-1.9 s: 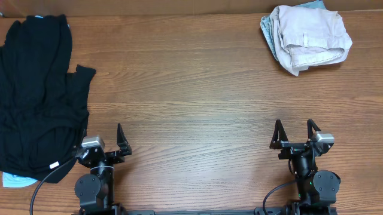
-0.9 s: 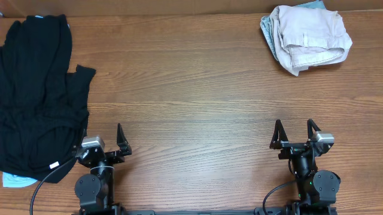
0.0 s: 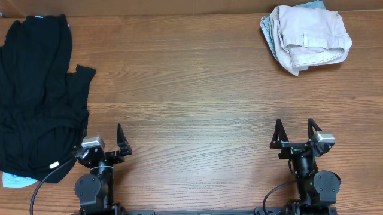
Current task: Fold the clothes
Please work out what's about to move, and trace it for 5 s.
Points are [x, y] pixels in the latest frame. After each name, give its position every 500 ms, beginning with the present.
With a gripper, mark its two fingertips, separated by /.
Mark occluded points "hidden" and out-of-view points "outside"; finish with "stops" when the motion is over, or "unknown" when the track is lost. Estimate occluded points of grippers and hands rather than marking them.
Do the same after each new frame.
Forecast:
black T-shirt: [41, 102] [41, 102] [41, 102] [41, 102] [41, 102] [41, 102] [41, 102] [41, 101] [53, 94] [84, 81] [87, 81]
black garment with small white logo: [27, 100] [27, 100] [27, 100] [27, 100] [27, 100] [27, 100] [27, 100] [27, 100] [36, 99] [63, 100] [63, 100]
light blue garment: [29, 103] [29, 103] [29, 103] [29, 103] [29, 103] [29, 103] [29, 103] [29, 103] [38, 99] [59, 91] [59, 91]
robot's left gripper: [86, 131]/[118, 125] [83, 126]/[116, 121] [62, 105]/[102, 100] [63, 63]/[101, 58] [87, 65]/[117, 64] [69, 72]/[97, 70] [79, 83]/[96, 82] [85, 85]/[85, 85] [85, 48]/[85, 48] [89, 28]/[94, 29] [99, 74]/[115, 73]
robot's right gripper: [279, 121]/[309, 120] [280, 120]/[311, 119] [301, 114]/[339, 112] [301, 81]/[340, 81] [255, 71]/[276, 72] [248, 79]/[263, 83] [250, 79]/[261, 82] [251, 79]/[261, 82] [252, 76]/[261, 79] [252, 78]/[261, 81] [252, 80]/[265, 84]

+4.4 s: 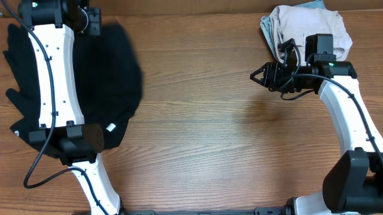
black T-shirt: [84, 81] [86, 81] [87, 81] [87, 81] [87, 81] [87, 81] [88, 77] [101, 64] [151, 64] [170, 72] [172, 78]
robot's left gripper: [89, 26]/[92, 26] [93, 66]/[111, 65] [112, 102]/[126, 100] [131, 115]/[138, 115] [130, 107]/[131, 107] [130, 102]/[132, 103] [132, 88]/[132, 88] [158, 45]/[158, 45] [206, 34]/[206, 34] [219, 29]/[242, 43] [128, 48]/[160, 48]
robot's right gripper: [252, 77]/[261, 81] [252, 79]/[264, 84] [253, 81]/[267, 85] [253, 81]/[268, 86] [253, 81]/[268, 86] [253, 81]/[268, 86] [253, 81]/[268, 86] [253, 81]/[268, 86] [253, 81]/[268, 87] [261, 79]/[276, 86] [288, 60]/[304, 69]

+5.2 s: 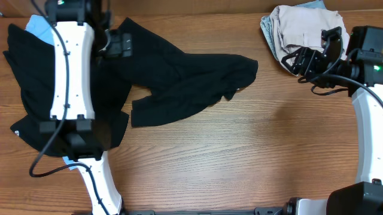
black garment with small white logo: [63, 100] [63, 100] [63, 100] [50, 98] [32, 101] [37, 105] stops
light blue garment: [59, 91] [59, 91] [59, 91] [49, 92] [33, 97] [36, 98] stops
robot's left gripper: [98, 62]/[129, 57] [100, 95]/[114, 91] [108, 102]/[108, 102] [59, 116]/[69, 113] [34, 127]/[56, 119] [61, 78]/[90, 71] [79, 38]/[107, 36] [95, 47]/[117, 43] [96, 48]/[115, 42] [102, 46]/[105, 45] [94, 52]/[94, 52]
robot's right gripper: [282, 61]/[299, 69] [279, 61]/[296, 68] [279, 60]/[296, 68] [280, 60]/[298, 68] [280, 60]/[299, 68] [276, 62]/[294, 70] [240, 60]/[259, 65] [196, 76]/[218, 78] [194, 77]/[215, 79] [193, 77]/[215, 79] [183, 90]/[205, 91]

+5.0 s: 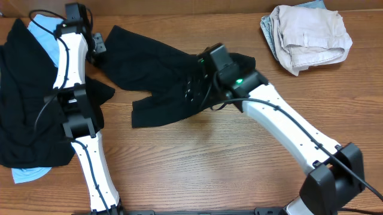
black T-shirt: [170, 78] [168, 76] [168, 76] [168, 76] [172, 75] [175, 69] [185, 63] [203, 64] [219, 83] [216, 102] [205, 91]
robot's left gripper: [94, 52]/[94, 52] [73, 21]/[74, 21] [77, 20]/[77, 20] [78, 23]/[78, 23] [80, 24]/[80, 24] [81, 27]/[81, 27] [77, 16]/[77, 16] [69, 3]/[69, 3] outside [44, 25]/[44, 25] [86, 29]/[86, 29]
robot's right gripper: [183, 90]/[205, 91] [184, 103]/[205, 106] [175, 112]/[194, 117] [185, 117]/[186, 117] [203, 110]/[203, 110] [224, 88]/[224, 88] [264, 60]/[264, 60] [300, 47]/[300, 47] [339, 72]/[339, 72] [360, 92]/[360, 93] [290, 42]/[290, 42]

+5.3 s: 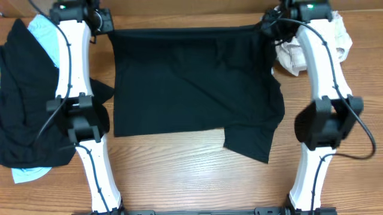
black T-shirt: [199, 85] [199, 86] [200, 86] [200, 87] [200, 87] [200, 87] [200, 87] [200, 87] [201, 89] [202, 93] [202, 95]
robot's left gripper: [102, 25]/[103, 25] [123, 27]/[123, 27] [123, 33]/[123, 33] [116, 35]/[116, 35] [115, 36]/[115, 36] [115, 37]/[115, 37] [115, 37]/[116, 37] [115, 42]/[116, 42] [108, 37]/[110, 37] [101, 52]/[101, 52] [110, 75]/[110, 75]
robot's right gripper: [266, 30]/[267, 30] [245, 30]/[268, 38] [234, 56]/[250, 59] [241, 58]/[257, 62] [243, 59]/[251, 61] [247, 60]/[250, 60] [248, 61]/[250, 61] [252, 47]/[252, 47] [268, 38]/[268, 38] [272, 65]/[272, 65] [274, 93]/[274, 93]

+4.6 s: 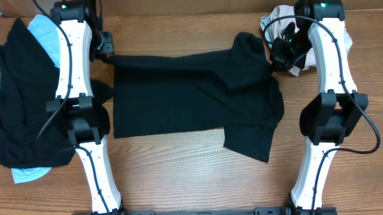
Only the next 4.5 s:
black T-shirt: [202, 94] [202, 96] [202, 96] [202, 96] [202, 96] [202, 96] [203, 96] [202, 94] [197, 92] [195, 91]
robot's left gripper: [102, 56]/[103, 56] [111, 78]/[112, 78] [110, 73]/[127, 70] [128, 54]/[138, 53] [140, 57]/[144, 57] [142, 59]/[142, 59] [139, 58]/[139, 58] [138, 60]/[138, 60] [122, 44]/[125, 43] [103, 36]/[130, 34]
robot's right gripper: [272, 70]/[272, 70] [274, 96]/[275, 96] [271, 54]/[285, 61] [253, 48]/[268, 54] [249, 46]/[261, 52] [260, 53]/[260, 53] [269, 52]/[272, 53] [261, 58]/[274, 65] [260, 63]/[274, 71] [274, 25]/[294, 38]

